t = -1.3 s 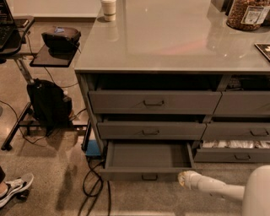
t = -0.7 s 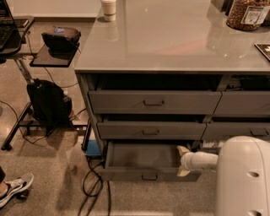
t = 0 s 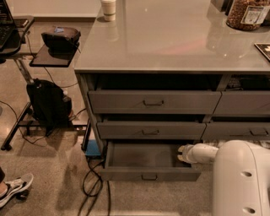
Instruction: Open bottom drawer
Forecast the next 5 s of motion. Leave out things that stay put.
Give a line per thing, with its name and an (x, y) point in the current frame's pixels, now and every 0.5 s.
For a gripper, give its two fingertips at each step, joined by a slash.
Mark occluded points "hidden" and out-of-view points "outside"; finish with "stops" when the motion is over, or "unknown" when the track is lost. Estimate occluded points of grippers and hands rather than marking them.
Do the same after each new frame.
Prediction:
gray drawer with metal handle: (149, 159) (149, 159) (149, 159) (149, 159) (149, 159) (149, 160) (149, 164) (149, 165) (150, 168) stops
robot gripper: (178, 150)/(178, 157) (181, 153)/(181, 155) (177, 157)/(177, 159) (173, 160)/(173, 163) (173, 160)/(173, 163) (174, 156)/(173, 167) (176, 148)/(176, 175) (177, 150)/(177, 177) (177, 153)/(177, 181) (179, 155)/(179, 183) (181, 155)/(181, 184)

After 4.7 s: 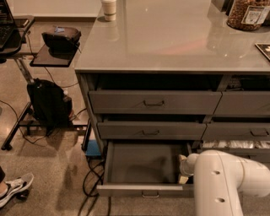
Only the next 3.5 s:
gray drawer with metal handle: (150, 169) (150, 171) (150, 176) (150, 183) (150, 186) stops
robot gripper: (180, 155)/(179, 184) (181, 157)/(181, 186) (180, 164)/(182, 195) (177, 174)/(180, 208) (175, 176)/(177, 212) (176, 169)/(178, 204) (178, 152)/(179, 187) (179, 141)/(180, 177)

